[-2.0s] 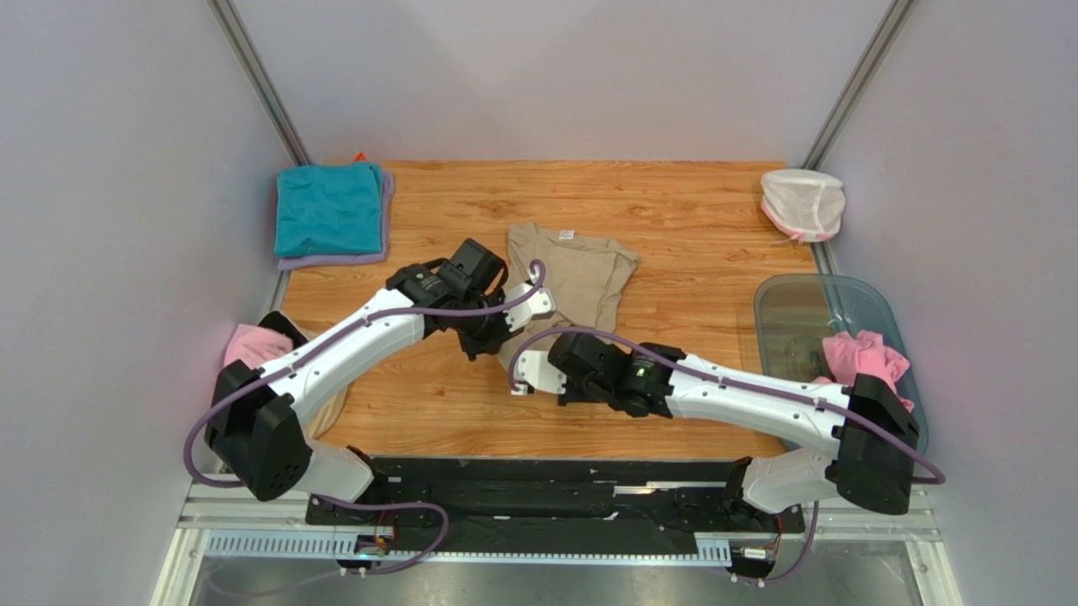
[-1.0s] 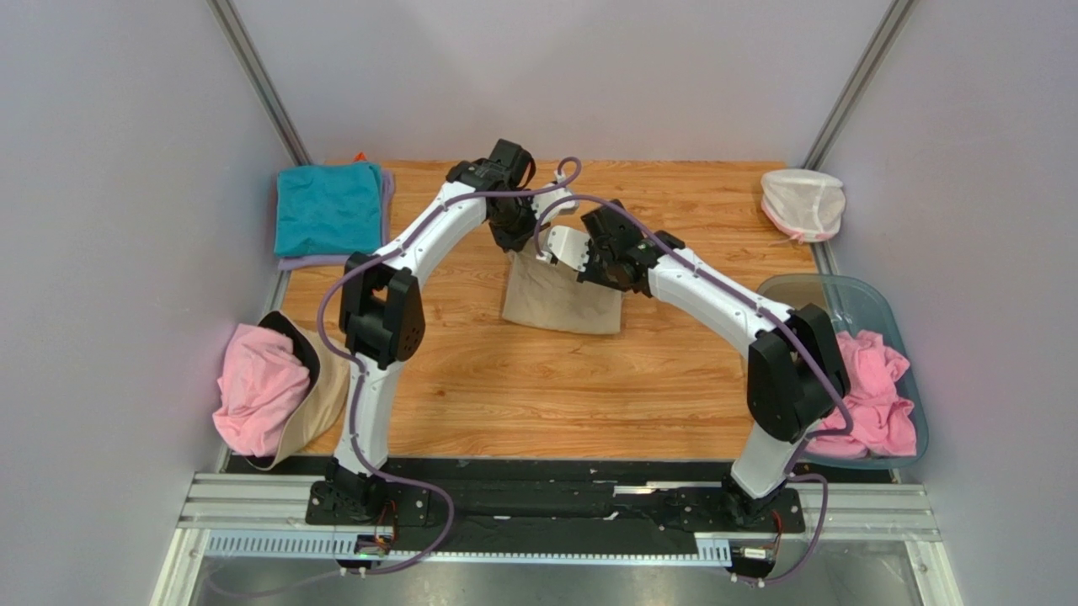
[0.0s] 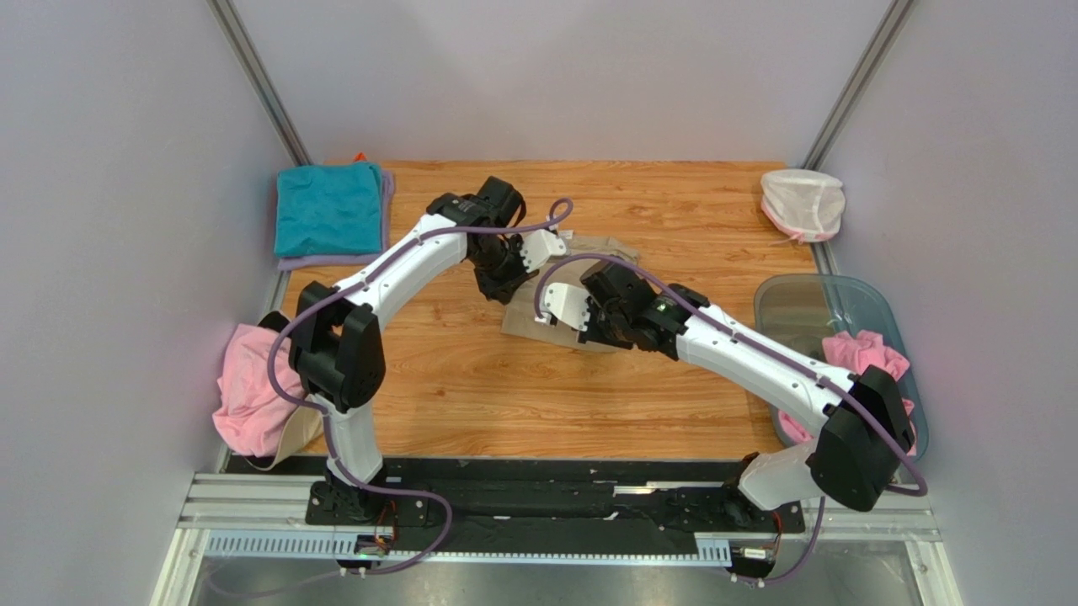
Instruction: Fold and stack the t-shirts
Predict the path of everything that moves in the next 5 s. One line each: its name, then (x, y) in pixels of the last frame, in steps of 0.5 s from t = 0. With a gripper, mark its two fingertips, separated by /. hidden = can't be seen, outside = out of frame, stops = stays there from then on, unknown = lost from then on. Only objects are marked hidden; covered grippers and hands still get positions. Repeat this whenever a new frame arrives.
tan t-shirt: (568, 293) (568, 295) (566, 293) (566, 284) (560, 270) (550, 258) stops
robot's left gripper: (507, 301)/(507, 301) (506, 305)/(506, 305) (513, 279)/(513, 279) (519, 256)/(519, 256) (517, 238)/(517, 238) (508, 224)/(510, 227) (500, 203)/(514, 222) (485, 195)/(508, 223) (470, 214)/(497, 244) (477, 234)/(501, 257) (489, 245)/(510, 264)
robot's right gripper: (611, 325)/(611, 325) (613, 334)/(613, 334) (618, 302)/(618, 301) (619, 278)/(619, 278) (617, 259)/(617, 257) (622, 248)/(627, 233) (627, 246)/(633, 232) (633, 261)/(652, 231) (629, 262)/(665, 235) (606, 244)/(643, 219) (593, 250)/(627, 225)

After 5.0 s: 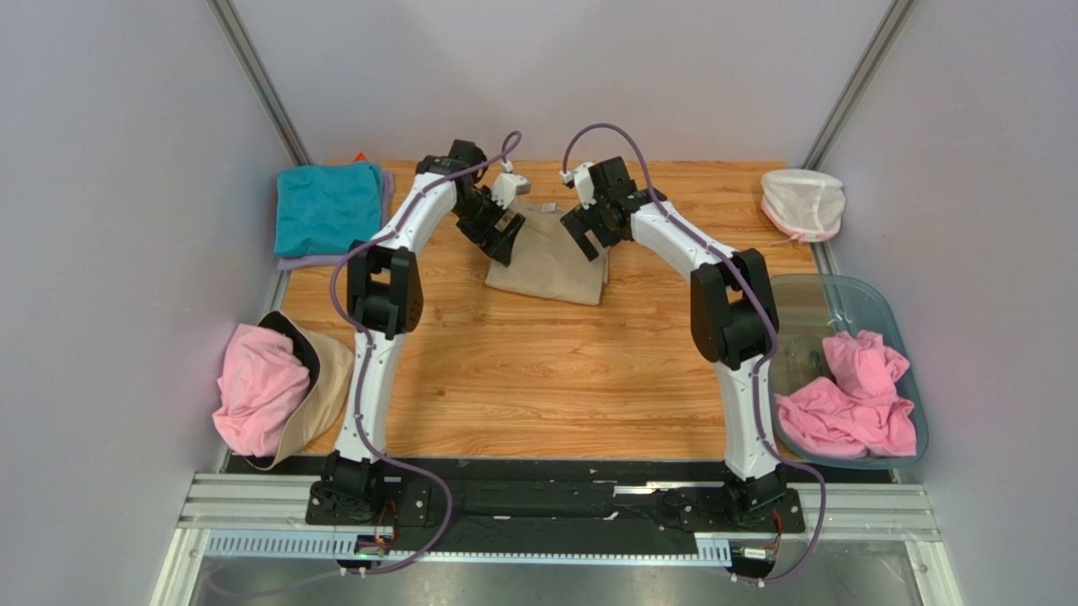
tan t-shirt: (549, 254) (546, 256) (536, 276) (542, 284) (544, 291) (544, 295) (544, 298) (547, 303) (547, 306) (529, 296) (473, 248)
robot's left gripper: (489, 245)/(511, 264) (484, 252)/(506, 272) (484, 237)/(507, 258) (485, 242)/(507, 260) (496, 253)/(515, 271) (503, 261)/(522, 280) (511, 268)/(528, 288) (525, 289)/(529, 295) (526, 297)/(526, 297) (505, 283)/(505, 283) (442, 236)/(442, 236)
robot's right gripper: (592, 250)/(626, 225) (582, 262)/(613, 235) (572, 288)/(601, 256) (584, 298)/(613, 266) (585, 303)/(613, 270) (583, 311)/(610, 277) (583, 314)/(609, 279) (583, 314)/(610, 279) (586, 314)/(611, 278) (600, 299)/(630, 262) (616, 317)/(645, 280)

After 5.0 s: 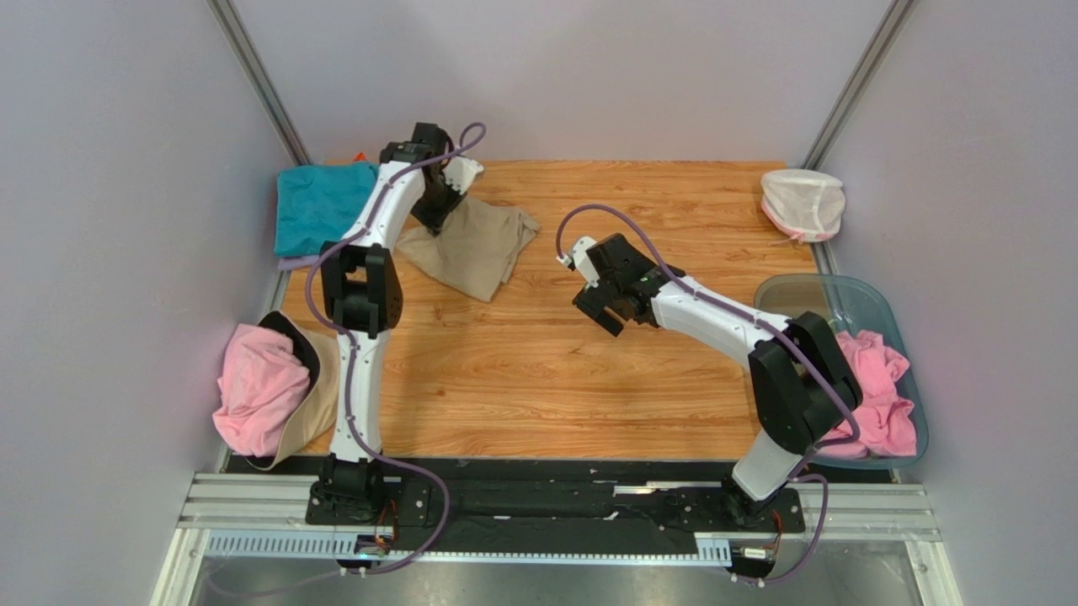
tan t-shirt: (468, 244) (420, 213) (363, 187) (348, 190) (345, 194) (343, 195) (340, 197) (335, 196) (320, 199) stops
robot's left gripper: (438, 233)/(438, 233) (393, 179)/(393, 179) (322, 178)/(322, 178) (293, 187)/(293, 187) (292, 202)/(292, 202) (265, 205)/(304, 219) (269, 188)/(317, 200) (326, 230)/(373, 232) (370, 216)/(417, 228) (377, 226)/(423, 240) (387, 234)/(430, 248)
robot's right gripper: (616, 317)/(645, 281) (617, 324)/(646, 288) (616, 326)/(645, 290) (615, 329)/(644, 293) (616, 331)/(644, 295) (616, 336)/(644, 300) (619, 327)/(648, 291) (637, 268)/(681, 244) (640, 261)/(689, 241) (644, 263)/(693, 246) (643, 269)/(690, 251)

